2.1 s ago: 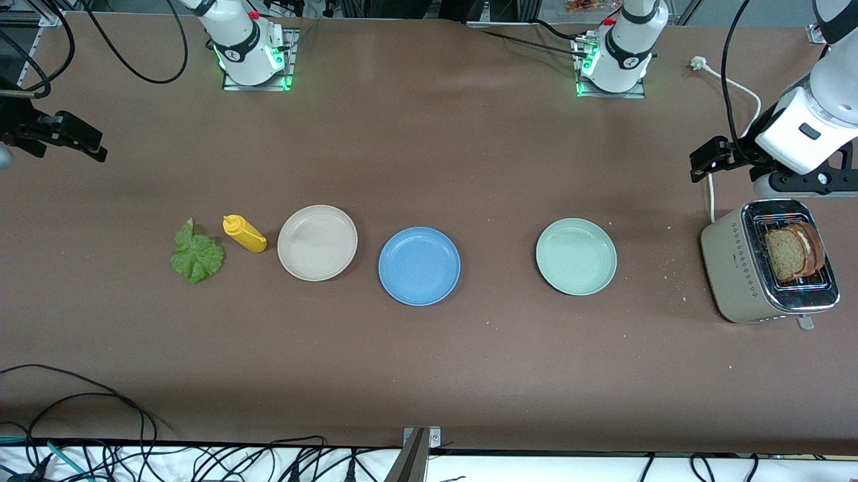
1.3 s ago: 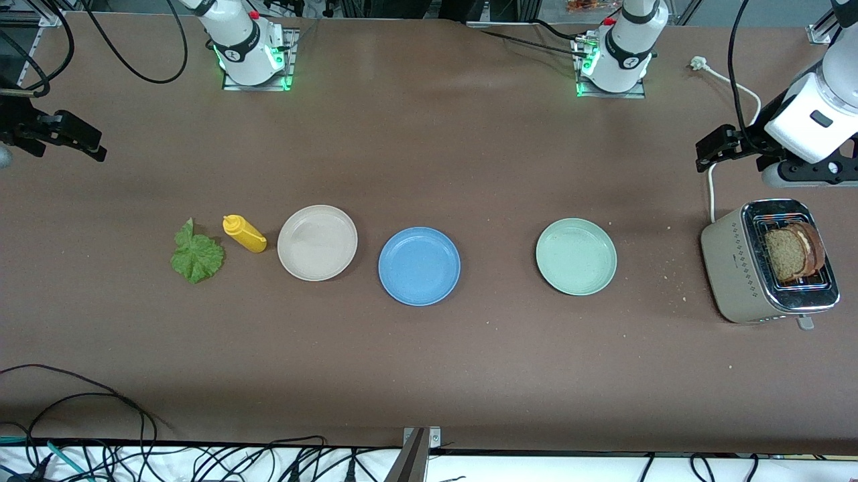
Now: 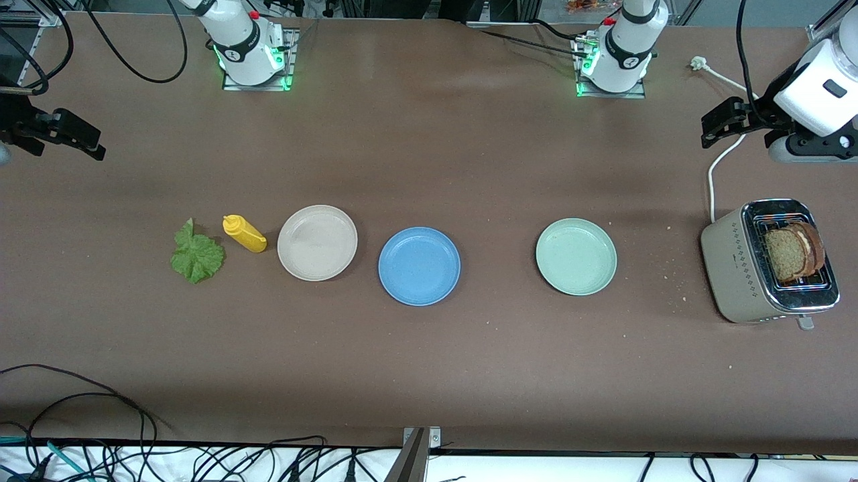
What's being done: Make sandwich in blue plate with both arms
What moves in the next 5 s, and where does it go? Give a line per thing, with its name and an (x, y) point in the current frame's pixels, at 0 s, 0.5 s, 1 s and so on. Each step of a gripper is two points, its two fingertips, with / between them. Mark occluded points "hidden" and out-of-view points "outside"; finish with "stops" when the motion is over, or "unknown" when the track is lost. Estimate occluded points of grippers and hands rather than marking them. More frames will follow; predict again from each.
robot's left gripper: (706, 141)/(765, 141) (708, 138)/(767, 138) (713, 136)/(771, 135) (712, 135)/(771, 135) (713, 135)/(772, 135) (716, 135)/(775, 134) (715, 136)/(774, 135) (735, 140)/(793, 137) (758, 174)/(814, 165) (786, 217)/(837, 213) (779, 245)/(828, 244)

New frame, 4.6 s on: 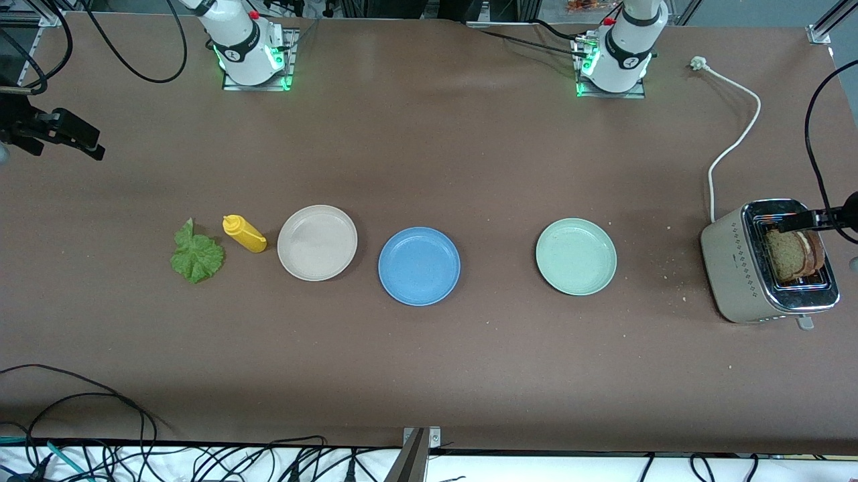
slice of brown bread: (778, 256) (778, 256) (778, 256) (778, 256) (777, 256) (778, 254) (788, 246) (779, 242) (754, 241) (663, 233) (540, 230)
robot's left gripper: (782, 226)/(833, 222) (782, 248)/(829, 248) (778, 253)/(824, 254) (773, 257)/(818, 257) (778, 258)/(806, 258) (794, 260)/(800, 260) (813, 241)/(818, 241) (815, 232)/(820, 233) (787, 233)/(791, 234) (670, 230)/(674, 231) (548, 221)/(551, 222)

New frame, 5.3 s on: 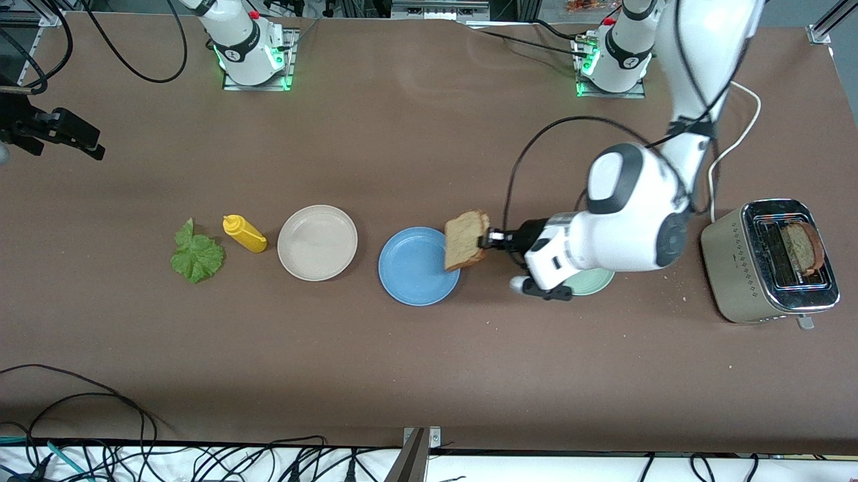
slice of brown bread: (465, 240) (426, 265) (411, 265) (406, 261) (414, 265) (422, 266) stops
robot's left gripper: (480, 240)/(483, 241) (438, 265)/(441, 265) (423, 264)/(426, 264) (418, 260)/(420, 260) (423, 269)/(436, 270) (448, 294)/(477, 298) (565, 301)/(597, 312) (645, 215)/(693, 233) (711, 159)/(769, 171) (725, 142)/(784, 152) (730, 139)/(789, 145)
robot's right gripper: (42, 150)/(99, 155) (42, 150)/(99, 154) (43, 150)/(99, 154) (43, 150)/(100, 154) (43, 150)/(100, 154) (43, 150)/(100, 154) (48, 151)/(104, 156) (91, 179)/(140, 183) (136, 227)/(177, 231) (166, 242)/(202, 246) (184, 246)/(201, 248)

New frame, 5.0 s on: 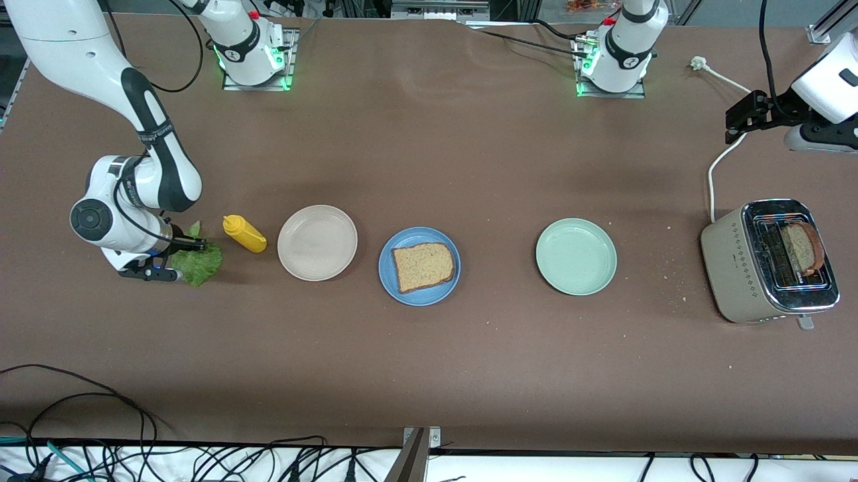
green lettuce leaf: (196, 257) (177, 254) (199, 243) (253, 230) (348, 236) (415, 261) (432, 266) stops
robot's right gripper: (185, 247)/(200, 248) (177, 247)/(180, 248) (151, 232)/(154, 233) (245, 222)/(248, 223) (356, 221)/(359, 222) (416, 253)/(419, 255) (417, 248)/(436, 262) (394, 247)/(423, 267) (318, 234)/(356, 247) (216, 213)/(262, 210) (147, 215)/(180, 197)

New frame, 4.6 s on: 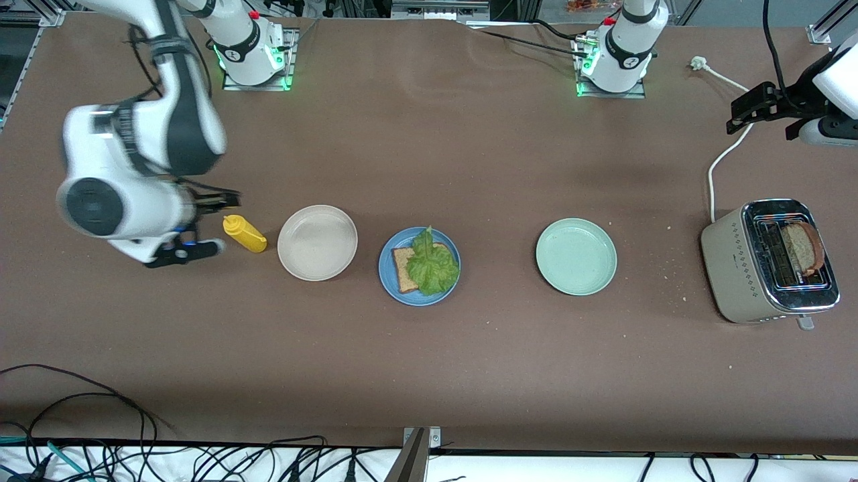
yellow mustard bottle: (244, 233) (244, 233) (244, 233) (244, 233) (244, 233) (244, 235) (242, 238) (253, 248) (280, 258) (306, 263) (297, 260)
robot's left gripper: (731, 128)/(785, 134) (730, 128)/(785, 134) (730, 128)/(784, 134) (729, 128)/(783, 134) (732, 127)/(788, 132) (736, 125)/(793, 131) (743, 124)/(801, 129) (747, 122)/(806, 128) (748, 122)/(807, 128) (746, 122)/(806, 128) (732, 122)/(791, 130)
robot's right gripper: (186, 211)/(231, 204) (149, 219)/(176, 196) (179, 238)/(189, 205) (210, 249)/(211, 213) (241, 250)/(239, 214) (252, 246)/(250, 220) (251, 237)/(250, 232) (250, 246)/(249, 242) (277, 254)/(277, 250) (303, 263)/(303, 260) (313, 260)/(314, 258)

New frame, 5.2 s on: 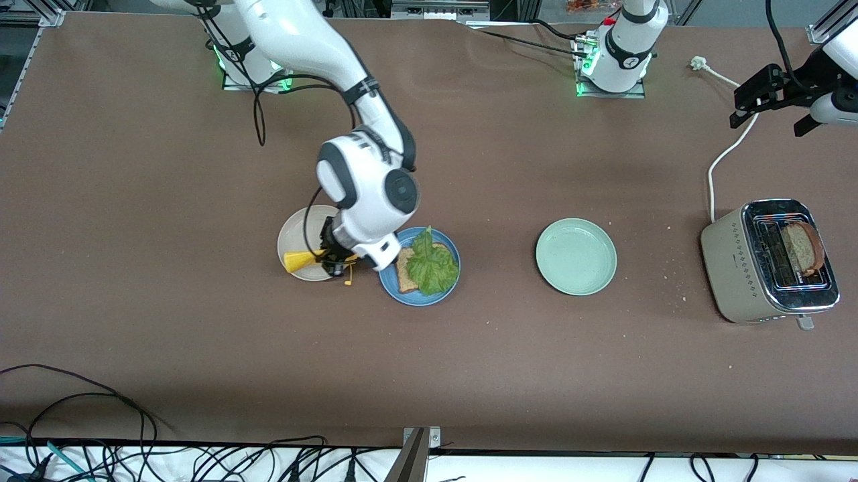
yellow mustard bottle: (307, 260) (334, 250) (327, 248) (315, 248) (295, 246) (252, 239) (250, 236) stops
robot's left gripper: (734, 122)/(794, 130) (742, 122)/(803, 129) (748, 122)/(809, 129) (758, 121)/(820, 126) (764, 121)/(826, 126) (780, 122)/(842, 125) (786, 138)/(845, 138) (787, 175)/(839, 170) (816, 208)/outside (805, 236)/(849, 232) (797, 246)/(837, 242)
robot's right gripper: (319, 260)/(319, 258) (342, 252)/(342, 250) (337, 249)/(337, 247) (311, 253)/(311, 251) (285, 248)/(284, 246) (257, 239)/(256, 237) (256, 234)/(255, 232) (247, 251)/(240, 229) (216, 262)/(209, 227) (169, 270)/(169, 230) (162, 263)/(166, 222)

